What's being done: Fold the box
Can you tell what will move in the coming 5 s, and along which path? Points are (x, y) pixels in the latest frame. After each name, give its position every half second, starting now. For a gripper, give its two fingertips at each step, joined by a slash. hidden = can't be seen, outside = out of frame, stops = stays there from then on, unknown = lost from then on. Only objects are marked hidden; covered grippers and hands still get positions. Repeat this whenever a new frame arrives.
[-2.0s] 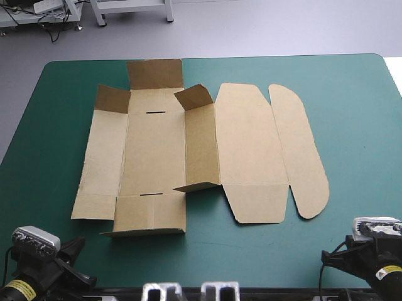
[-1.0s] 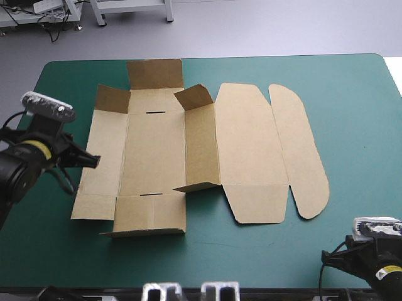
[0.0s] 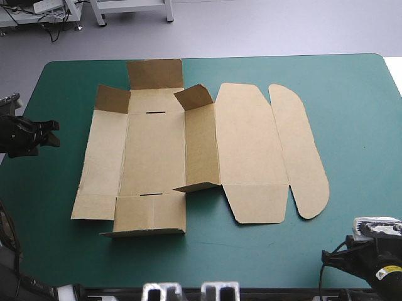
brown cardboard box: (200, 152) (200, 152) (200, 152) (198, 151) (196, 151) (200, 152) (224, 161) (234, 173) (243, 186) (241, 180) (242, 176)
left gripper: (60, 144)/(38, 154) (86, 169)/(67, 179) (99, 170)/(86, 181) (99, 167)/(89, 174) (100, 163)/(93, 168) (106, 153)/(103, 154) (134, 122)/(131, 120) (162, 118)/(160, 114) (190, 119)/(190, 114) (200, 101)/(199, 96) (203, 99)/(202, 94)
right gripper: (346, 238)/(350, 236) (346, 238)/(350, 236) (346, 238)/(350, 236) (346, 238)/(350, 236) (346, 238)/(350, 236) (346, 238)/(350, 236) (346, 238)/(350, 236) (345, 238)/(349, 236) (344, 238)/(348, 236) (358, 205)/(361, 202) (351, 131)/(354, 127)

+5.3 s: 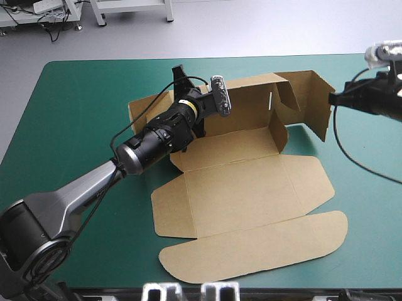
left gripper: (204, 99)/(203, 95) (209, 107)/(207, 102) (209, 108)/(207, 103) (209, 108)/(208, 103) (209, 108)/(208, 103) (209, 108)/(208, 103) (209, 108)/(208, 103) (209, 108)/(208, 103) (208, 103)/(207, 99) (208, 100)/(207, 95) (208, 99)/(207, 95)
right gripper: (345, 88)/(347, 83) (323, 62)/(325, 58) (310, 75)/(310, 70) (304, 88)/(305, 84) (300, 104)/(301, 100) (298, 126)/(298, 122) (298, 139)/(298, 136) (288, 132)/(287, 128) (285, 131)/(285, 127) (282, 128)/(282, 125) (281, 121)/(284, 123)

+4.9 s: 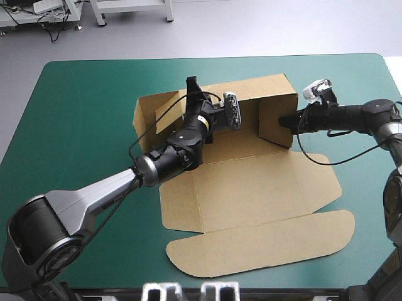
brown cardboard box: (242, 177) (247, 176) (250, 177) (255, 178) (250, 189) (229, 200) (219, 198) (221, 189) (219, 185) stops
left gripper: (208, 100)/(207, 95) (210, 98)/(208, 91) (222, 99)/(219, 88) (239, 103)/(238, 95) (158, 82)/(147, 75) (53, 92)/(41, 88) (32, 133)/(23, 131) (65, 158)/(56, 156) (72, 143)/(66, 141) (58, 127)/(56, 125) (55, 130)/(53, 127)
right gripper: (280, 124)/(279, 120) (284, 116)/(292, 127) (285, 116)/(292, 126) (285, 116)/(293, 125) (281, 123)/(287, 129) (265, 136)/(271, 139) (257, 135)/(264, 135) (260, 126)/(266, 125) (259, 115)/(268, 114) (259, 100)/(269, 99) (258, 114)/(266, 113)

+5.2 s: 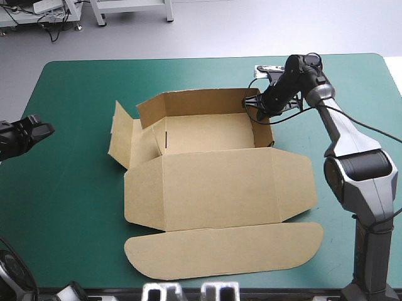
brown cardboard box: (219, 185) (208, 148) (209, 129) (210, 133) (211, 139) (212, 144) (207, 147) (202, 147) (201, 146) (200, 146) (189, 152)
left gripper: (54, 130)/(52, 127) (54, 138)/(52, 135) (70, 118)/(67, 114) (86, 108)/(84, 104) (102, 99)/(101, 95) (119, 92)/(119, 87) (132, 93)/(131, 88) (134, 92)/(134, 87) (134, 93)/(134, 88) (134, 94)/(134, 89) (126, 101)/(125, 96)
right gripper: (258, 120)/(265, 118) (264, 86)/(271, 85) (275, 60)/(283, 62) (271, 61)/(278, 63) (265, 64)/(273, 66) (259, 65)/(267, 67) (253, 66)/(260, 68) (246, 68)/(254, 70) (243, 67)/(251, 69) (242, 67)/(250, 69) (230, 73)/(238, 75)

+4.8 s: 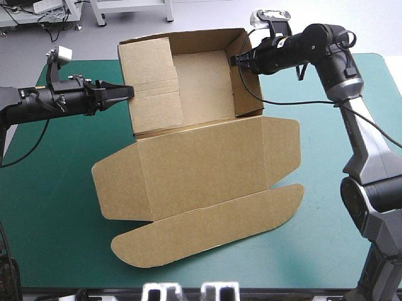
brown cardboard box: (197, 146) (177, 159) (176, 172) (182, 182) (188, 191) (195, 201) (202, 199) (209, 196) stops
left gripper: (134, 94)/(133, 89) (115, 111)/(112, 107) (115, 117)/(110, 116) (125, 124)/(119, 124) (136, 133)/(131, 132) (147, 142)/(142, 141) (158, 145)/(143, 142) (162, 139)/(138, 135) (156, 117)/(134, 114) (136, 105)/(120, 104) (95, 125)/(87, 120)
right gripper: (241, 68)/(249, 70) (215, 81)/(222, 82) (221, 95)/(228, 94) (227, 107)/(234, 106) (233, 119)/(239, 118) (238, 131)/(245, 129) (235, 128)/(249, 125) (234, 118)/(252, 114) (238, 99)/(257, 96) (246, 94)/(265, 92) (248, 118)/(263, 115)

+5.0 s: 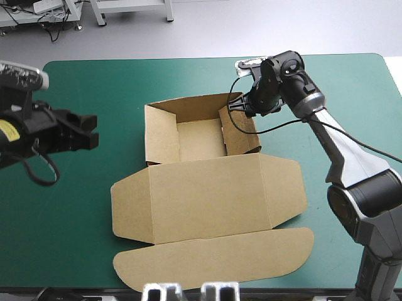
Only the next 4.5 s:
brown cardboard box: (209, 196) (209, 195) (262, 178) (326, 158) (334, 163) stops
left gripper: (95, 122)/(88, 117) (81, 204)/(66, 200) (75, 233)/(63, 230) (72, 251)/(65, 249) (68, 250)/(62, 248) (70, 247)/(64, 245) (74, 244)/(69, 242) (76, 243)/(71, 241) stops
right gripper: (248, 117)/(264, 115) (248, 128)/(255, 126) (305, 115)/(310, 114) (373, 97)/(379, 97) (385, 129)/(398, 123) (389, 95)/(401, 97) (360, 139)/(370, 134) (347, 178)/(355, 171) (340, 209)/(348, 204) (334, 236)/(342, 232)

